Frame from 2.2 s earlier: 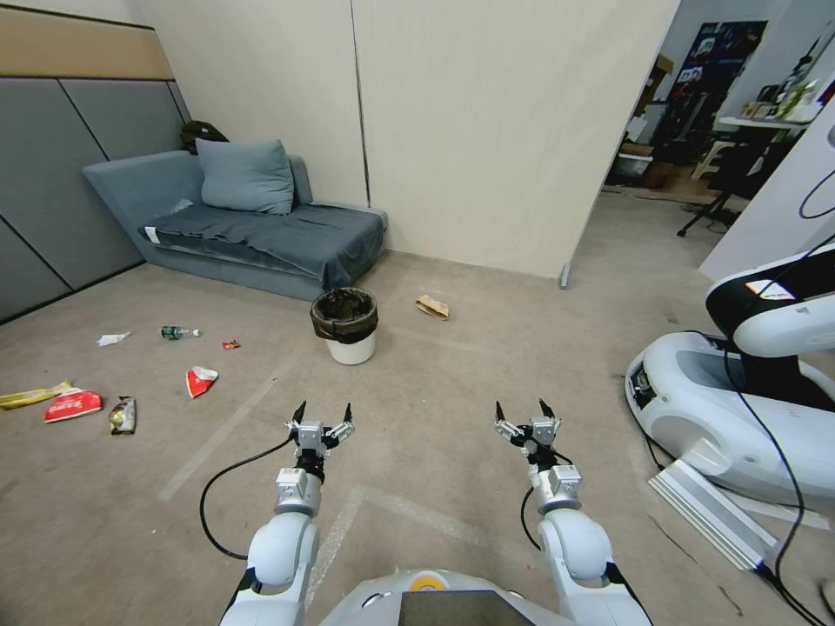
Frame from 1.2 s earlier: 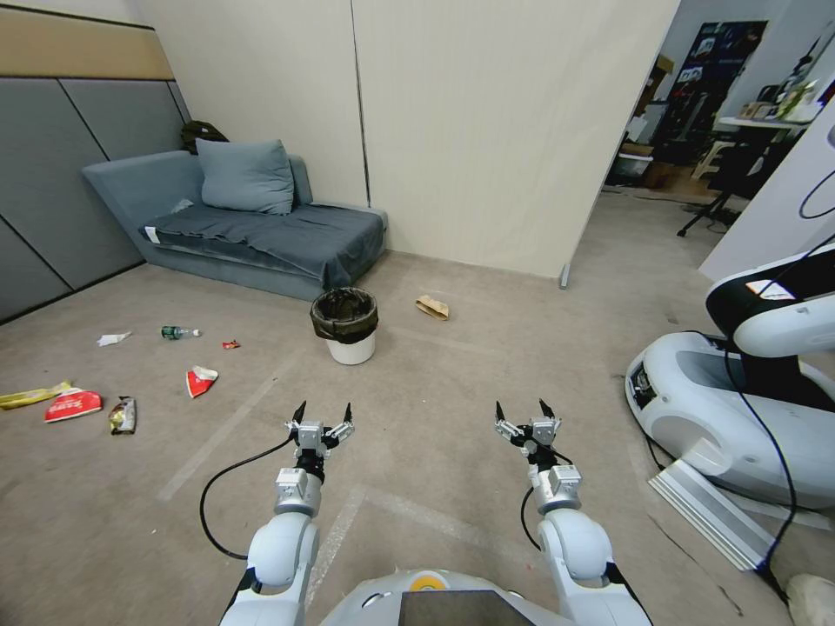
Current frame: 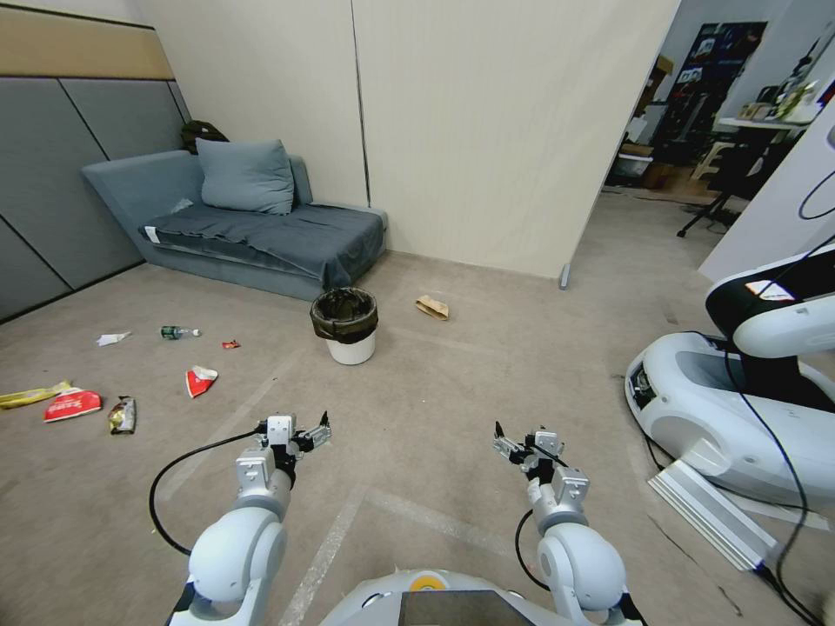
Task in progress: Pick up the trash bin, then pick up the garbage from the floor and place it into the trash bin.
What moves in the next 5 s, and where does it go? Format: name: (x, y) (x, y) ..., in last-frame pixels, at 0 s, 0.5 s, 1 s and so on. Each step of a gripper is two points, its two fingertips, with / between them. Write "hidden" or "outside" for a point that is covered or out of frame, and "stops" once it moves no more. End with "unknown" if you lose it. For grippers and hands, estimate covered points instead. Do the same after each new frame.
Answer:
white trash bin with black liner: (346, 325) (344, 329) (343, 334) (339, 348) (334, 365) (329, 385) (325, 403) (321, 420) stops
brown paper bag: (433, 308) (433, 311) (433, 314) (434, 325) (436, 338) (438, 351) (440, 363) (442, 376) stops
robot's left gripper: (277, 416)/(325, 414) (275, 421)/(324, 421) (276, 421)/(325, 421) (275, 422)/(324, 422) (274, 422)/(323, 422) (273, 419)/(322, 419) (272, 418)/(321, 418) (255, 396)/(305, 395) (236, 385)/(282, 381) (251, 414)/(292, 408) (254, 419)/(293, 412)

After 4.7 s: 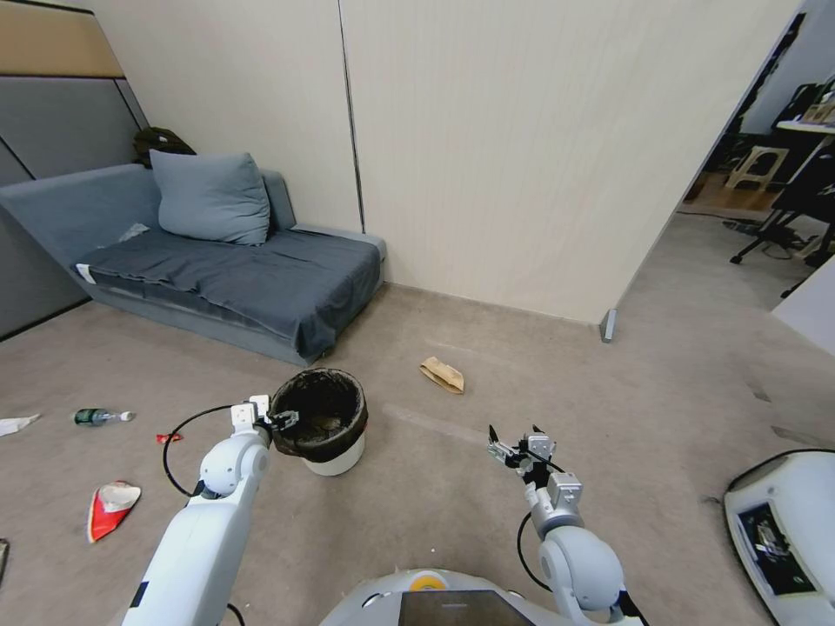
white trash bin with black liner: (321, 420) (319, 420) (315, 423) (321, 425) (323, 419) (325, 401) (327, 383) (324, 378) stops
brown paper bag: (442, 376) (443, 376) (444, 376) (443, 376) (442, 376) (442, 376) (442, 376) (442, 376) (443, 380) (444, 394) (447, 424)
robot's left gripper: (252, 416)/(292, 410) (256, 424)/(294, 417) (263, 429)/(298, 422) (274, 422)/(292, 419) (279, 417)/(282, 416) (281, 407)/(282, 407) (284, 371)/(284, 371) (268, 344)/(269, 344) (262, 352)/(263, 352) stops

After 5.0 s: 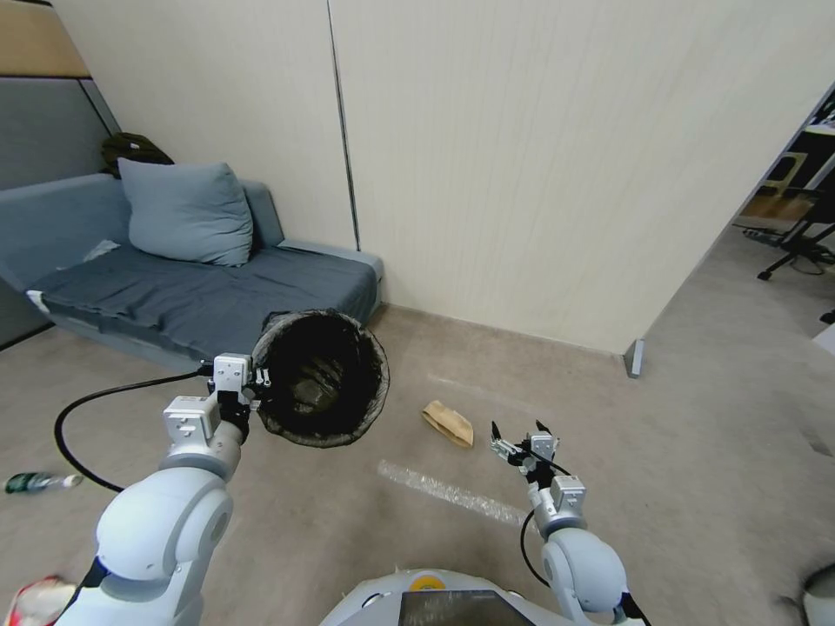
brown paper bag: (447, 424) (449, 426) (449, 426) (449, 426) (449, 426) (449, 426) (449, 426) (449, 426) (449, 425) (445, 423) (440, 404)
robot's right gripper: (536, 421)/(493, 422) (535, 420)/(496, 423) (524, 411)/(490, 418) (483, 408)/(454, 417) (457, 409)/(429, 419) (463, 413)/(436, 424) (467, 420)/(441, 432) (470, 421)/(445, 434) (466, 423)/(449, 432) (455, 424)/(453, 425) (448, 402)/(448, 402)

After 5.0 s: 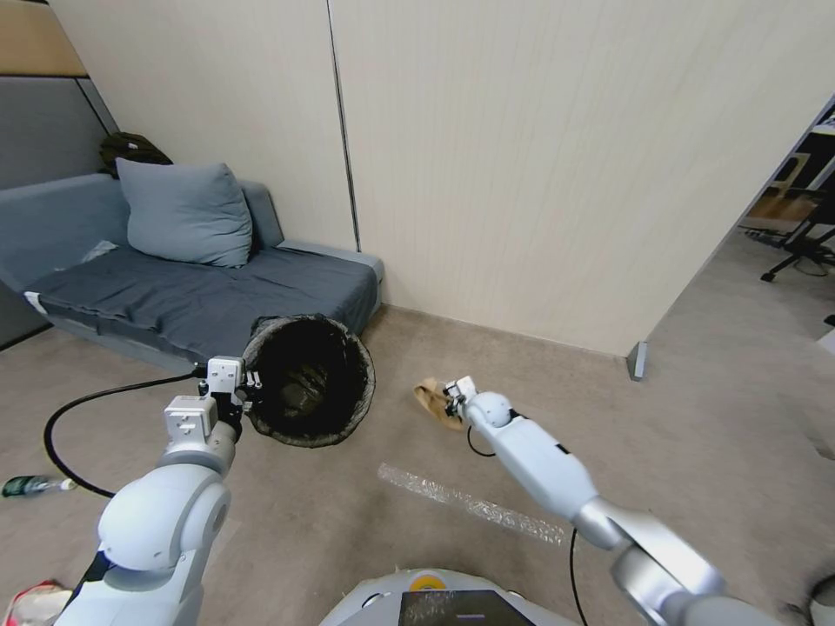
white trash bin with black liner: (309, 381) (315, 388) (317, 393) (314, 392) (310, 388) (308, 387) (308, 387) (309, 387) (314, 387) (318, 391) (322, 394)
brown paper bag: (440, 404) (447, 341) (411, 302) (325, 326) (286, 370) (288, 386) (299, 401) (309, 412) (314, 412) (317, 416) (320, 419)
robot's left gripper: (252, 355)/(252, 355) (255, 359)/(256, 359) (267, 369)/(268, 369) (260, 369)/(261, 369) (257, 364)/(258, 364) (256, 365)/(257, 365) (256, 366)/(256, 366) (256, 365)/(256, 365) (262, 365)/(262, 365) (265, 365)/(265, 366) (270, 373)/(271, 373)
robot's right gripper: (448, 402)/(448, 402) (481, 352)/(481, 353) (429, 297)/(429, 298) (328, 327)/(328, 327) (295, 379)/(294, 379) (306, 379)/(295, 386) (323, 360)/(289, 383) (324, 339)/(280, 365) (434, 229)/(389, 241) (638, 302)/(582, 306) (621, 362)/(566, 361)

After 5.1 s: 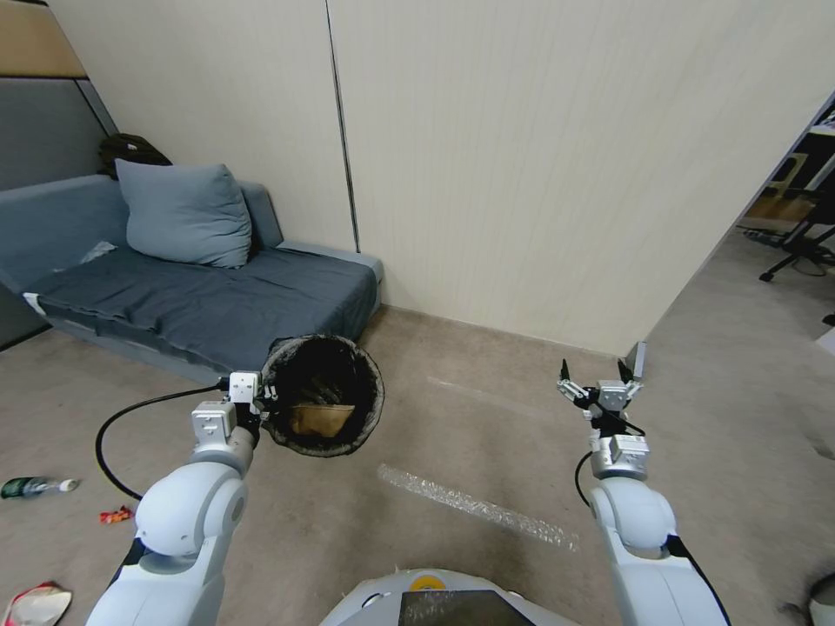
robot's right gripper: (617, 361)/(563, 361) (601, 362)/(550, 362) (598, 363)/(547, 364) (590, 366)/(540, 367) (584, 368)/(535, 370) (581, 370)/(532, 372) (579, 370)/(531, 373) (574, 374)/(526, 376) stops

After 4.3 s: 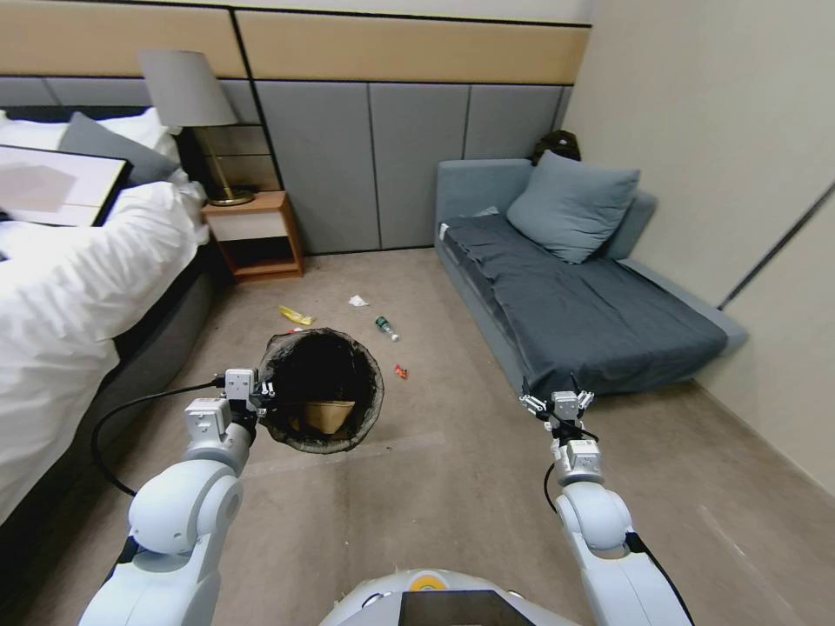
robot's right gripper: (570, 375)/(524, 378) (570, 374)/(523, 377) (573, 374)/(526, 376) (571, 375)/(524, 378) (568, 376)/(523, 379) (569, 377)/(523, 380) (569, 379)/(524, 381) (558, 390)/(515, 393) (536, 428)/(501, 436) (498, 443)/(469, 451) (483, 457)/(455, 467)

